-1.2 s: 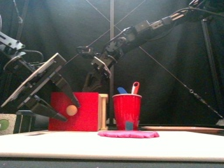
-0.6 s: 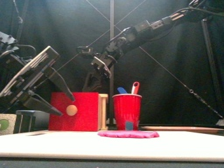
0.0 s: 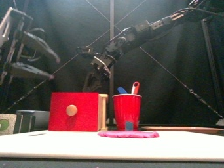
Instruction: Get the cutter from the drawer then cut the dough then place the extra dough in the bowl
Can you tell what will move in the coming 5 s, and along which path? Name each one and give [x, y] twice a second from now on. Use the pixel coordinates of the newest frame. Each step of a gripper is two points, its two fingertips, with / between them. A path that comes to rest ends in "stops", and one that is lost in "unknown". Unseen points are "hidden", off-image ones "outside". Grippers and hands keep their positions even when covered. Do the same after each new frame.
round metal cutter with handle: hidden hidden hidden hidden hidden hidden hidden hidden hidden [78, 101] [83, 93]
robot's left gripper: [49, 80]/[58, 53] [71, 48]/[67, 24] [68, 46]/[64, 29] [51, 45]/[45, 30] [50, 48]/[45, 34] [49, 50]/[44, 37] [49, 52]/[44, 39] [49, 55]/[43, 42] [48, 57]/[43, 45] [47, 61]/[42, 48] [46, 67]/[41, 54]
robot's right gripper: [85, 94]/[85, 94] [83, 89]/[83, 89] [82, 72]/[82, 72] [78, 70]/[81, 75] [73, 80]/[77, 85] [72, 84]/[76, 89] [74, 95]/[78, 98] [75, 102]/[79, 104] [76, 103]/[79, 104] [73, 92]/[75, 94] [71, 81]/[73, 83]

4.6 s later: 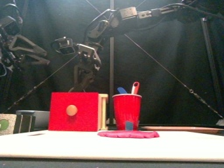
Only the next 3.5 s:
round metal cutter with handle: [78, 101] [84, 91] [91, 81] [98, 71] [139, 86] [165, 105] [173, 109] [178, 112]
robot's left gripper: [47, 63]/[42, 50] [46, 67]/[42, 55] [46, 68]/[42, 56] [46, 69]/[43, 57] [47, 69]/[45, 57] [54, 64]/[55, 53] [55, 64]/[59, 54] [55, 66]/[59, 57]
robot's right gripper: [73, 89]/[75, 91] [72, 79]/[74, 82] [77, 68]/[80, 71] [94, 56]/[96, 60] [134, 73]/[133, 77] [162, 91]/[159, 94] [174, 96]/[170, 100] [177, 96]/[171, 101]

